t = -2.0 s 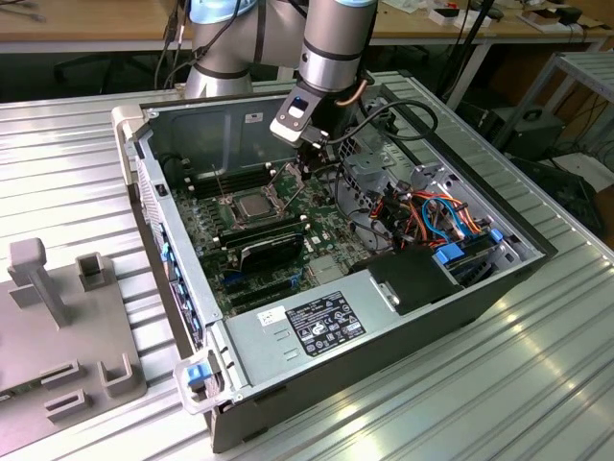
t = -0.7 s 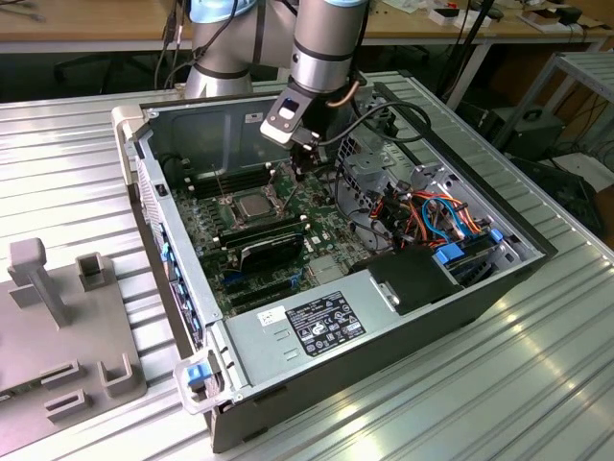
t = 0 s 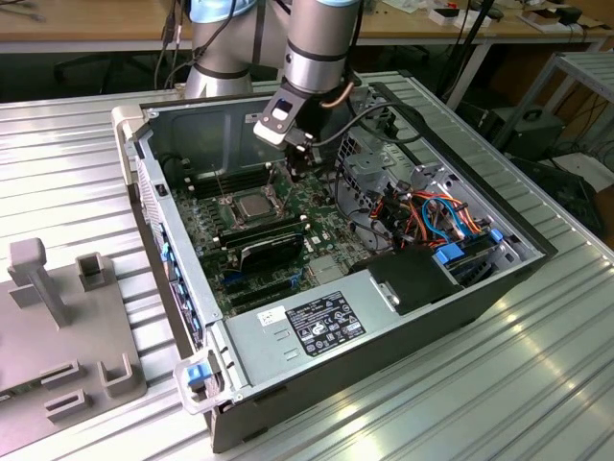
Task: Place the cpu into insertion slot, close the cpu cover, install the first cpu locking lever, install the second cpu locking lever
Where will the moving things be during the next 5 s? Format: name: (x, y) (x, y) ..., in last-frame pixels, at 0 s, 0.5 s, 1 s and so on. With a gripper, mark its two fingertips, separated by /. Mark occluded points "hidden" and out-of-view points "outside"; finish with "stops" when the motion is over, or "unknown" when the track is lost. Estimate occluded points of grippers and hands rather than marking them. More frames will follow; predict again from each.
metal cpu socket cover: (280, 184) (278, 184) (276, 185) (273, 186) (269, 188) (266, 189) (263, 190) (260, 193) (258, 195) (256, 198) (254, 201)
gripper: (292, 179)/(292, 179) (289, 180)/(289, 180) (286, 181)/(286, 180) (283, 181)/(283, 181) (280, 182)/(280, 182) (279, 182)/(278, 182) (262, 186)/(262, 186) (252, 191)/(251, 191) (247, 194)/(246, 194) stops

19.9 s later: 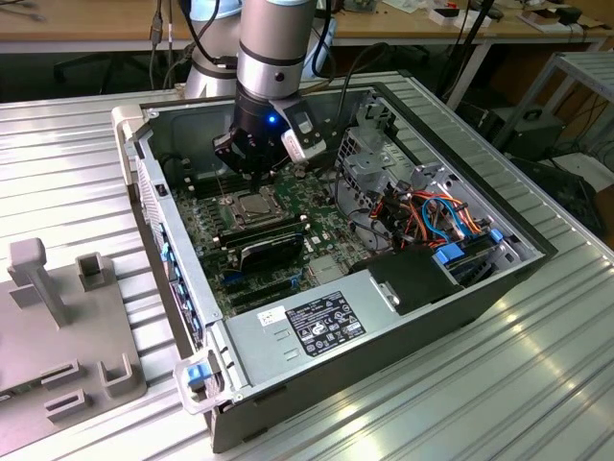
gripper: (255, 186)/(254, 186) (255, 186)/(254, 186) (255, 186)/(254, 186) (253, 187)/(252, 187) (252, 187)/(251, 187) (252, 187)/(251, 187) (252, 187)/(251, 187) (249, 188)/(248, 188) (241, 190)/(241, 190) (236, 191)/(235, 191) (234, 190)/(233, 190)

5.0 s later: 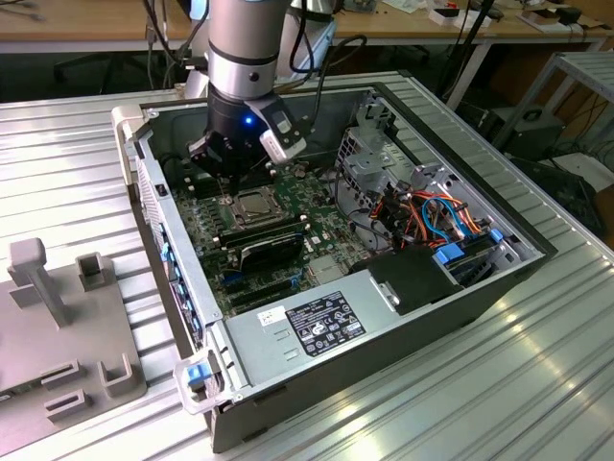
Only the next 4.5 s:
thin metal cpu locking lever: (219, 181) (219, 181) (219, 181) (219, 181) (219, 181) (229, 182) (239, 183) stops
gripper: (234, 190)/(233, 190) (229, 190)/(229, 190) (224, 190)/(223, 190) (218, 189)/(218, 189) (215, 183)/(214, 183) (226, 180)/(225, 180) stops

